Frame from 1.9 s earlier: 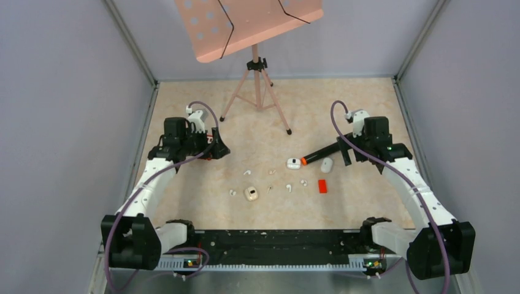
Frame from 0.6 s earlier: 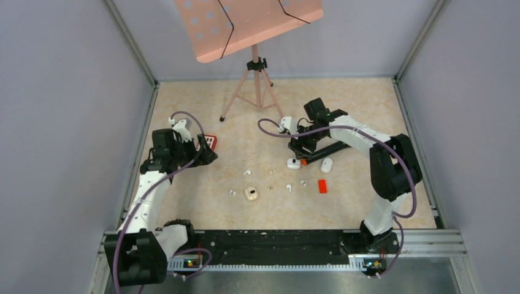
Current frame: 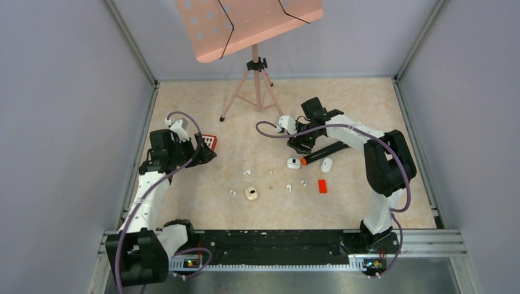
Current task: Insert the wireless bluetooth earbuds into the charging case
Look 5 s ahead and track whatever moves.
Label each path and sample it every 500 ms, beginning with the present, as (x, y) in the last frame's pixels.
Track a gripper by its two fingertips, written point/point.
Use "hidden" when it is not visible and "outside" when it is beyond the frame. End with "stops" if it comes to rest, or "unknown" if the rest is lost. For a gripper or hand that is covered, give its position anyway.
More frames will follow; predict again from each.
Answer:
white earbud charging case: (293, 163) (291, 166) (290, 166) hidden hidden hidden hidden (270, 116) (269, 118) (270, 125) (271, 133)
robot's left gripper: (199, 158)/(215, 154) (199, 159)/(215, 155) (199, 159)/(216, 155) (199, 159)/(215, 155) (200, 159)/(216, 155) (207, 156)/(221, 153) (245, 111)/(256, 118) (261, 113)/(269, 120) (265, 115)/(270, 121) (268, 120)/(269, 122) (267, 135)/(268, 140)
robot's right gripper: (298, 153)/(300, 140) (297, 162)/(298, 149) (294, 171)/(293, 158) (291, 174)/(289, 160) (291, 172)/(289, 162) (288, 160)/(289, 149) (280, 121)/(285, 109) (271, 124)/(275, 111) (267, 123)/(272, 111) (270, 134)/(276, 112) (277, 140)/(278, 127)

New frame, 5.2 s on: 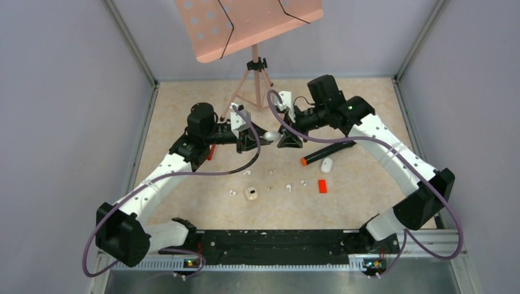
white earbud charging case: (271, 136) (272, 137) (273, 137) (274, 137) (276, 136) (278, 135) (276, 132) (266, 127) (247, 123) (236, 130) (223, 132)
robot's left gripper: (270, 136)/(271, 141) (273, 136)/(274, 141) (274, 135)/(275, 141) (274, 138)/(275, 143) (274, 135)/(275, 141) (276, 138)/(277, 143) (275, 137)/(277, 142) (266, 131)/(268, 135) (246, 130)/(249, 133) (235, 136)/(239, 139) (223, 139)/(227, 141)
robot's right gripper: (278, 145)/(278, 134) (278, 140)/(278, 135) (280, 140)/(280, 134) (279, 141)/(280, 133) (279, 136)/(280, 129) (280, 128)/(282, 121) (278, 116)/(281, 108) (293, 139)/(295, 134) (299, 172)/(300, 169) (289, 175)/(290, 173) (270, 163)/(271, 162)

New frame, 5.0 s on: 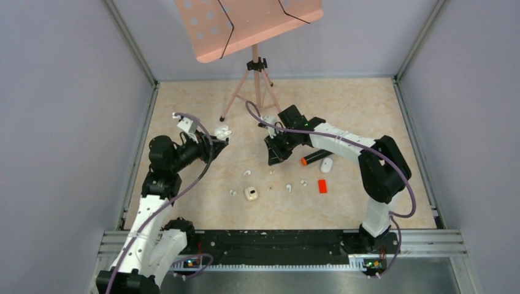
white earbud charging case: (223, 132) (215, 135) (212, 135) (212, 136) (212, 136) (213, 136) (216, 137) (221, 138) (231, 136) (245, 133) (250, 131)
white wireless earbud: (288, 188) (288, 188) (288, 188) (288, 188) (288, 188) (288, 188) (288, 185) (286, 181) (277, 157) (259, 129) (248, 120)
robot's left gripper: (223, 139)/(227, 141) (217, 141)/(220, 142) (213, 142)/(217, 143) (214, 143)/(218, 144) (214, 143)/(218, 144) (214, 143)/(218, 144) (214, 143)/(219, 144) (217, 144)/(221, 145) (233, 144)/(236, 146) (251, 140)/(253, 144) (250, 135)/(252, 139)
robot's right gripper: (269, 164)/(270, 163) (254, 170)/(256, 168) (266, 172)/(268, 169) (285, 178)/(287, 175) (285, 182)/(288, 178) (287, 186)/(290, 182) (287, 187)/(290, 183) (289, 186)/(290, 186) (276, 138)/(277, 137) (259, 112)/(259, 111) (249, 120)/(249, 119)

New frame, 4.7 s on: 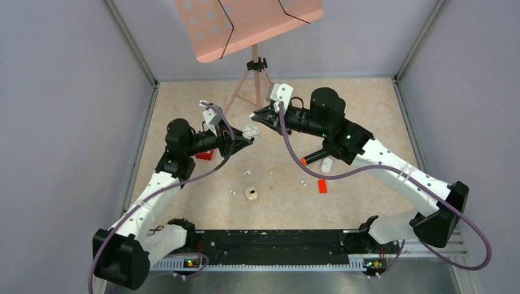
white earbud charging case: (251, 132) (249, 130) (247, 129) (245, 127) (243, 125) (238, 126) (233, 128) (228, 129) (224, 130) (212, 136) (207, 137)
white wireless earbud: (251, 116) (246, 122) (243, 124) (240, 125) (237, 125) (235, 137) (233, 153) (231, 169) (229, 185) stops
robot's left gripper: (250, 136)/(252, 140) (250, 134)/(252, 138) (250, 133)/(252, 137) (248, 131)/(251, 135) (247, 129)/(250, 133) (245, 129)/(248, 133) (244, 129)/(247, 133) (243, 129)/(246, 133) (228, 136)/(232, 139) (211, 144)/(216, 145) (207, 144)/(212, 145)
robot's right gripper: (253, 115)/(253, 114) (247, 122)/(247, 121) (243, 125)/(243, 123) (243, 124)/(243, 122) (239, 126)/(239, 125) (241, 123)/(241, 123) (249, 121)/(249, 120) (254, 119)/(254, 119) (268, 131)/(270, 128) (258, 171)/(261, 166) (251, 173)/(253, 166)

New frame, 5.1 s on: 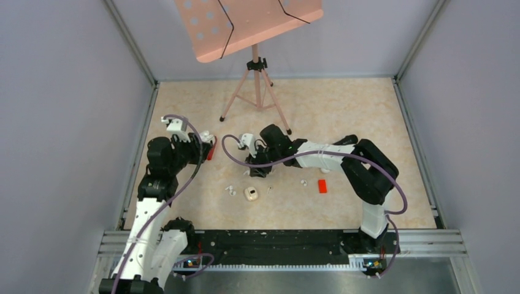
white earbud charging case: (206, 137) (184, 140) (180, 143) (178, 144) (177, 145) (177, 145) (177, 145) (177, 144) (186, 138) (213, 122) (237, 117)
white wireless earbud: (229, 188) (229, 188) (229, 188) (229, 188) (229, 188) hidden hidden hidden (236, 186) hidden (247, 107)
robot's left gripper: (206, 144)/(211, 145) (188, 146)/(193, 144) (180, 150)/(185, 147) (178, 152)/(183, 149) (178, 151)/(183, 149) (177, 151)/(182, 149) (177, 151)/(182, 149) (177, 151)/(182, 149) (185, 147)/(190, 145) (212, 129)/(216, 130) (243, 125)/(245, 128)
robot's right gripper: (250, 175)/(252, 167) (232, 185)/(234, 181) (230, 191)/(235, 186) (229, 188)/(233, 184) (228, 187)/(231, 184) (227, 188)/(231, 184) (228, 188)/(232, 184) (230, 187)/(233, 184) (239, 179)/(240, 177) (251, 117)/(252, 115) (249, 103)/(250, 101)

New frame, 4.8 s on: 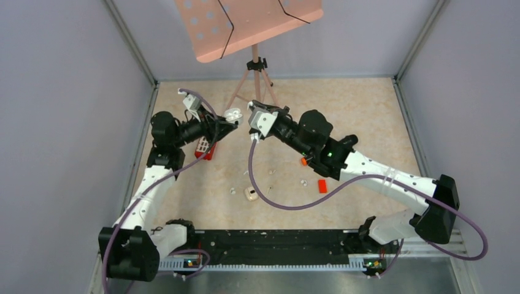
white earbud charging case: (233, 115) (241, 120) (243, 119) (243, 117) (244, 116) (244, 116) (245, 116) (244, 114) (234, 118) (221, 123) (209, 128)
white wireless earbud: (250, 104) (244, 109) (240, 113) (240, 116) (240, 117) (240, 120) (241, 120) hidden hidden hidden hidden
robot's left gripper: (234, 122)/(237, 125) (248, 126)/(250, 131) (246, 124)/(249, 128) (246, 122)/(249, 126) (246, 121)/(249, 126) (246, 121)/(249, 126) (246, 121)/(248, 126) (245, 119)/(248, 124) (235, 125)/(239, 129) (215, 133)/(219, 134) (210, 136)/(214, 137)
robot's right gripper: (251, 103)/(253, 101) (244, 108)/(245, 106) (242, 115)/(242, 113) (242, 115)/(243, 113) (243, 115)/(243, 113) (242, 117)/(243, 114) (243, 122)/(243, 115) (247, 130)/(248, 117) (268, 119)/(271, 111) (261, 159)/(262, 152) (256, 170)/(252, 159)

